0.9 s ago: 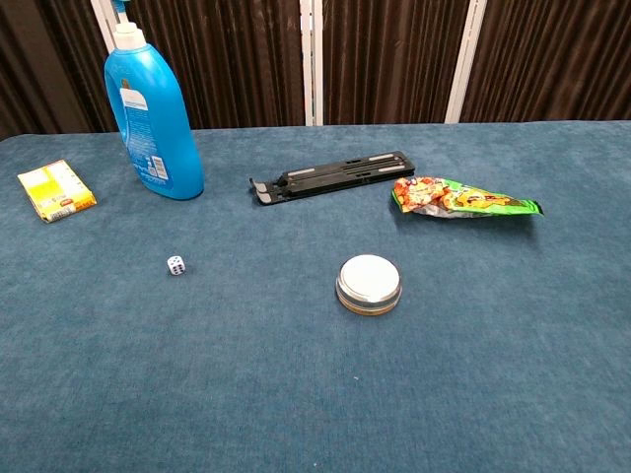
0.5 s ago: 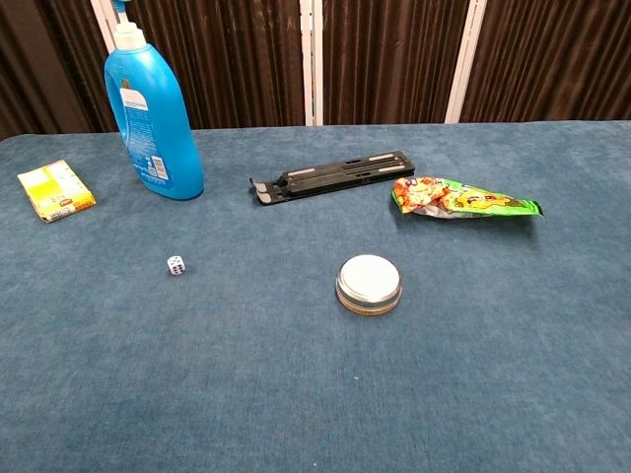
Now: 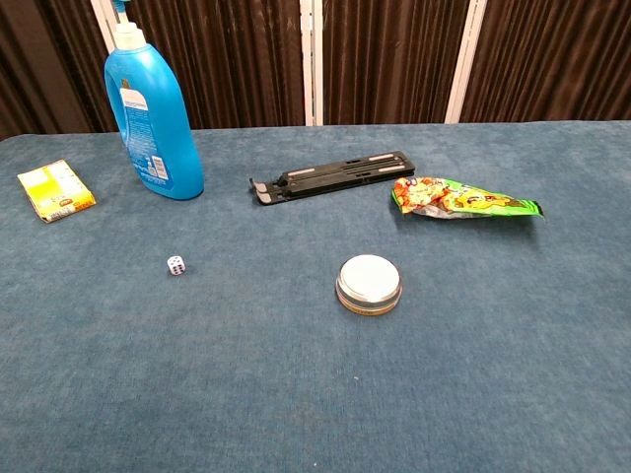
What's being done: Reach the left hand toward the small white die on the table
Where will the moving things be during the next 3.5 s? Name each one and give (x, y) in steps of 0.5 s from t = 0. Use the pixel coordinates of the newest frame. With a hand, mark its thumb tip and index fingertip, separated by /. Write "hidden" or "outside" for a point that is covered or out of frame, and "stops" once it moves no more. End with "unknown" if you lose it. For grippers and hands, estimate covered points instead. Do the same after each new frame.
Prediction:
small white die: (175, 265) (175, 265) (175, 265) (175, 265) (179, 263) (185, 235) (244, 244) (290, 279)
robot hand with orange fingertips: outside (24, 246)/(73, 191) (131, 266)/(169, 233) (167, 276)/(198, 252) (174, 271)/(191, 260) (179, 243)/(195, 233) (184, 196)/(233, 153) (108, 196)/(168, 117)

